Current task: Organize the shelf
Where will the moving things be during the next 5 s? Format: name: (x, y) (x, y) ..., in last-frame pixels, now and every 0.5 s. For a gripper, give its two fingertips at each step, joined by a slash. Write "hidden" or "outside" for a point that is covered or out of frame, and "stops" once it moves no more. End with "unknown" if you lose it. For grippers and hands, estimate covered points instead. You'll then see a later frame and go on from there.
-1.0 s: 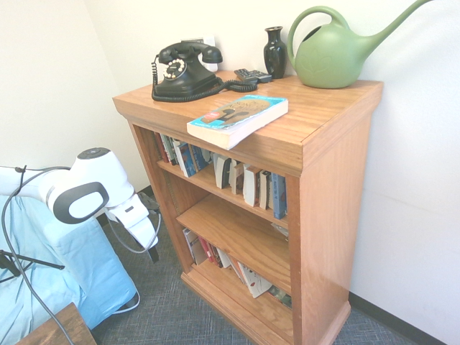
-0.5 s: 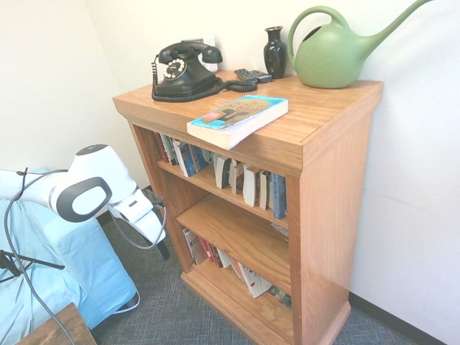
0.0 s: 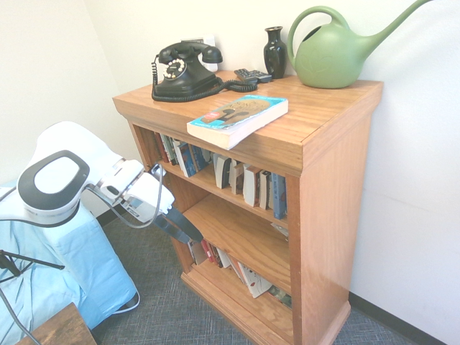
blue and gold paperback book: (238, 120) (238, 120) (238, 120) (238, 120) (238, 120) (238, 120) (238, 119) (233, 116) (195, 117) (158, 156) (149, 188)
gripper: (199, 237)/(186, 239) (188, 168)/(188, 194) (194, 127)/(198, 160) (210, 118)/(213, 149) (224, 110)/(226, 141) (225, 111)/(227, 138) (226, 117)/(227, 131) (223, 118)/(223, 124) (186, 122)/(187, 126) (139, 177)/(138, 177) (136, 199)/(135, 199)

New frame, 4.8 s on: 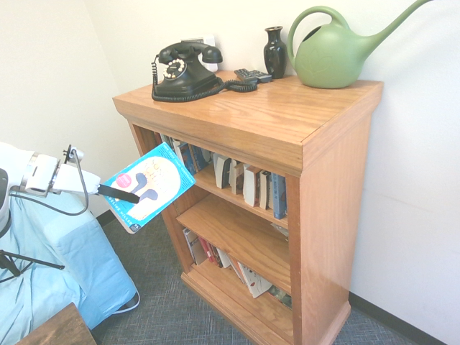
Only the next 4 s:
blue and gold paperback book: (147, 188) (152, 190) (169, 183) (177, 177) (181, 172) (184, 167) (188, 162) stops
gripper: (135, 198)/(134, 198) (142, 201)/(140, 201) (159, 194)/(156, 194) (169, 186)/(166, 186) (174, 182)/(172, 182) (183, 176)/(181, 176) (185, 170)/(183, 170) (187, 165)/(185, 165) (186, 164)/(180, 165)

